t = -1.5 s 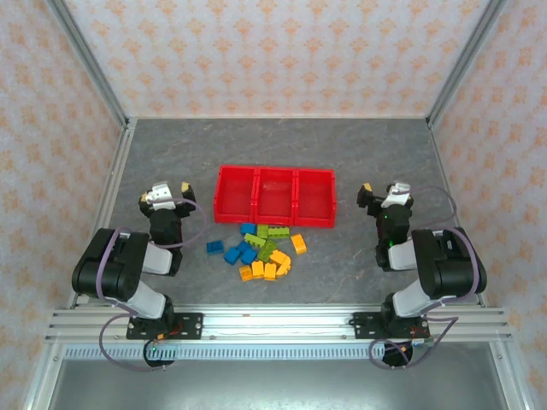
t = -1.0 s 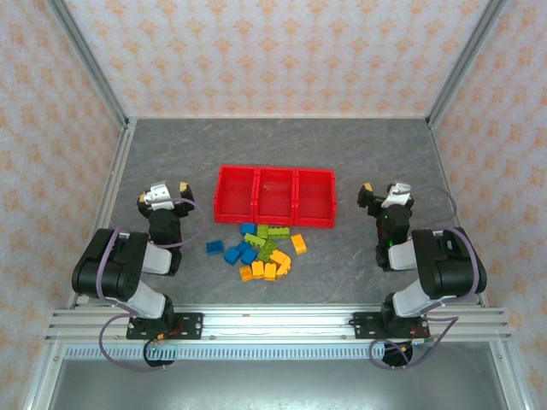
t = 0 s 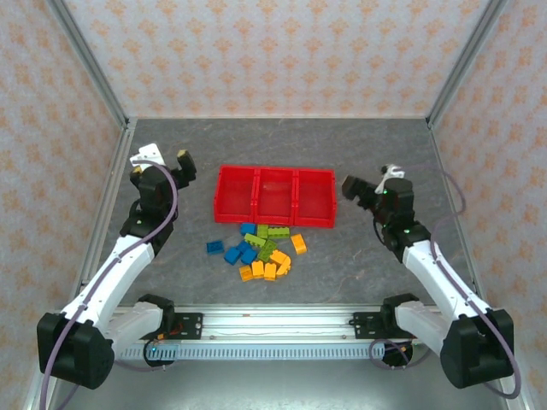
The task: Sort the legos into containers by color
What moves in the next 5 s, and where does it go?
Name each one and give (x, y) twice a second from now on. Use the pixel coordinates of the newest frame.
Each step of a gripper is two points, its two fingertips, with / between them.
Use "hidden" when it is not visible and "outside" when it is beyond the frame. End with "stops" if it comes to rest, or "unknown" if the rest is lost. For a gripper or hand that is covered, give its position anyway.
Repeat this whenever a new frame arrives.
orange lego brick: (298, 243) hidden hidden hidden hidden hidden hidden (317, 210) stops
robot's left gripper: (147, 165)/(180, 153) (175, 200)/(204, 190) (170, 211)/(199, 203) (171, 212)/(200, 204) (182, 216)/(210, 209) (185, 215)/(212, 209) (185, 214)/(211, 209) (180, 213)/(207, 208) (182, 213)/(209, 208) (185, 213)/(211, 209) (187, 213)/(213, 210)
robot's right gripper: (350, 179)/(375, 187) (308, 240)/(334, 240) (292, 247)/(313, 243) (297, 247)/(314, 243) (296, 242)/(304, 240) (291, 205)/(299, 204) (306, 194)/(314, 193) (311, 202)/(327, 199) (294, 198)/(318, 198) (281, 235)/(304, 232) (275, 254)/(295, 244)

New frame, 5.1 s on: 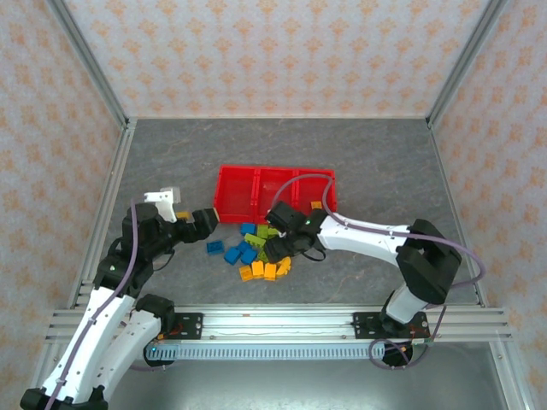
orange lego brick: (279, 257) hidden hidden hidden hidden hidden hidden (315, 191) stops
robot's left gripper: (189, 214)/(214, 211) (191, 214)/(215, 214) (188, 212)/(213, 214) (190, 212)/(214, 214) (196, 214)/(221, 216) (209, 222)/(235, 225) (207, 222)/(233, 225) (207, 221)/(233, 225) (209, 223)/(235, 226) (212, 224)/(237, 229) (214, 225)/(237, 231)
robot's right gripper: (273, 253)/(293, 244) (272, 260)/(291, 250) (278, 255)/(293, 249) (293, 247)/(308, 244) (298, 249)/(306, 247) (299, 203)/(308, 203) (312, 191)/(320, 191) (303, 186)/(323, 186) (282, 222)/(308, 227) (285, 256)/(306, 267) (282, 263)/(301, 273)

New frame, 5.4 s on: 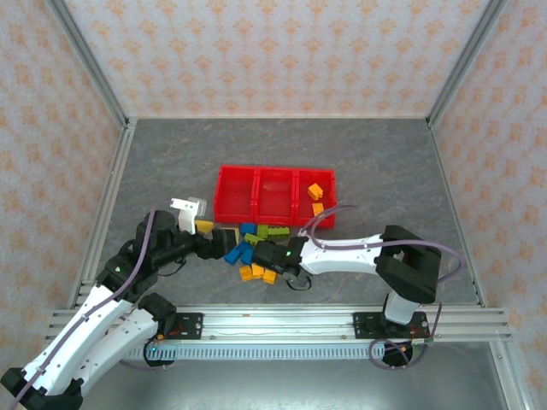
robot's left gripper: (213, 224)/(237, 231) (210, 223)/(235, 228) (204, 219)/(230, 224) (203, 219)/(230, 224) (204, 220)/(230, 224) (206, 220)/(232, 225) (206, 221)/(232, 225) (206, 221)/(232, 225) (204, 223)/(229, 228) (191, 228)/(218, 231) (193, 228)/(220, 230)
robot's right gripper: (285, 263)/(300, 271) (287, 264)/(294, 266) (278, 209)/(285, 211) (313, 167)/(320, 167) (308, 191)/(314, 190) (303, 193)/(316, 191) (295, 189)/(311, 189) (261, 241)/(281, 239) (252, 284)/(274, 280) (265, 279)/(285, 277) (282, 265)/(297, 265)

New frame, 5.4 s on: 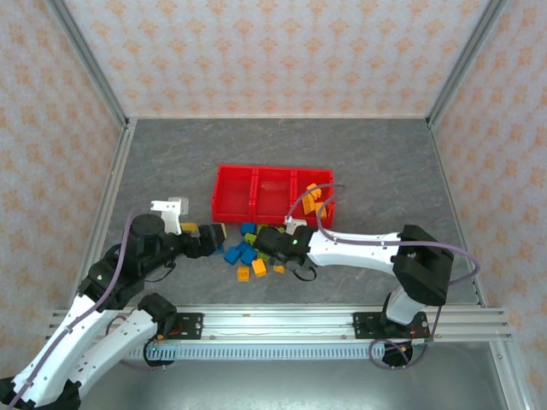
red three-compartment tray: (273, 196) (273, 196) (273, 196) (273, 196) (273, 196) (273, 196) (273, 196) (273, 196) (272, 194) (268, 185) (267, 184)
orange lego brick: (314, 190) (314, 190) (314, 190) (314, 190) (314, 190) hidden hidden (317, 190) (317, 190) hidden (307, 173)
orange lego brick: (279, 266) (279, 266) hidden hidden hidden hidden hidden (303, 187) (303, 187) hidden (293, 173)
robot's left gripper: (197, 226)/(223, 226) (204, 228)/(231, 230) (203, 228)/(230, 230) (208, 228)/(235, 230) (212, 226)/(239, 228) (218, 229)/(245, 232) (231, 234)/(258, 239) (224, 223)/(251, 229) (225, 225)/(252, 233) (219, 222)/(246, 230) (208, 216)/(236, 222)
robot's right gripper: (281, 255)/(301, 257) (274, 257)/(294, 259) (288, 259)/(297, 260) (297, 192)/(307, 193) (308, 176)/(317, 176) (301, 172)/(318, 173) (294, 213)/(316, 220) (295, 225)/(310, 232) (294, 219)/(304, 222) (284, 199)/(300, 196) (289, 220)/(299, 198)

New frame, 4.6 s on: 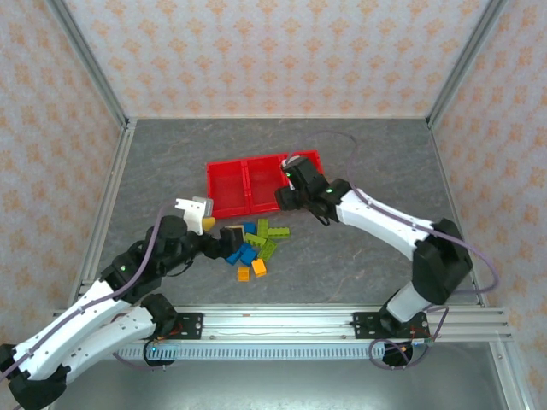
green lego brick: (279, 232) (279, 232) (278, 233) (276, 233) (273, 233) hidden (253, 183) hidden (265, 190) stops
robot's left gripper: (215, 220)/(242, 227) (209, 219)/(237, 224) (204, 218)/(233, 222) (201, 216)/(230, 220) (193, 213)/(223, 216) (188, 215)/(218, 216) (190, 216)/(221, 217) (190, 218)/(220, 218) (193, 220)/(224, 221) (217, 236)/(247, 241) (248, 237)/(275, 246)
robot's right gripper: (282, 196)/(299, 190) (291, 225)/(299, 203) (290, 230)/(293, 206) (285, 236)/(287, 213) (277, 241)/(277, 224) (275, 242)/(275, 237) (262, 218)/(263, 212) (249, 173)/(253, 170) (255, 175)/(270, 169) (277, 160)/(303, 157) (316, 173)/(349, 176)

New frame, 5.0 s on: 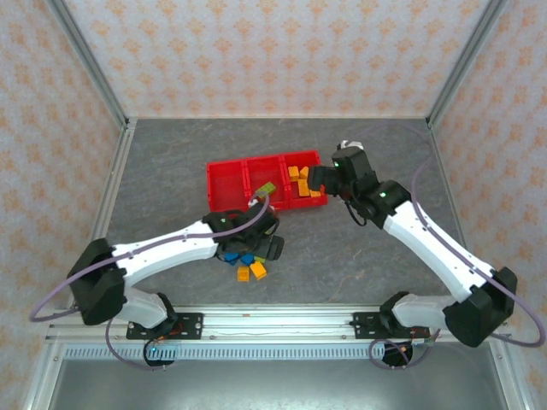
green lego brick: (262, 252) hidden (264, 255) (265, 255) hidden hidden hidden hidden (274, 193) (275, 193) hidden
robot's left gripper: (248, 237)/(275, 246) (250, 246)/(272, 252) (259, 249)/(277, 255) (258, 246)/(278, 253) (260, 250)/(277, 257) (269, 252)/(278, 255) (285, 216)/(294, 216) (267, 182)/(275, 182) (265, 183)/(279, 183) (257, 171)/(288, 169) (253, 204)/(282, 206)
robot's right gripper: (316, 173)/(349, 176) (331, 195)/(363, 198) (328, 196)/(359, 198) (328, 198)/(359, 200) (328, 199)/(359, 200) (332, 197)/(364, 199) (365, 179)/(400, 187) (368, 180)/(403, 187) (368, 181)/(403, 189) (367, 183)/(401, 191) (366, 178)/(399, 191)

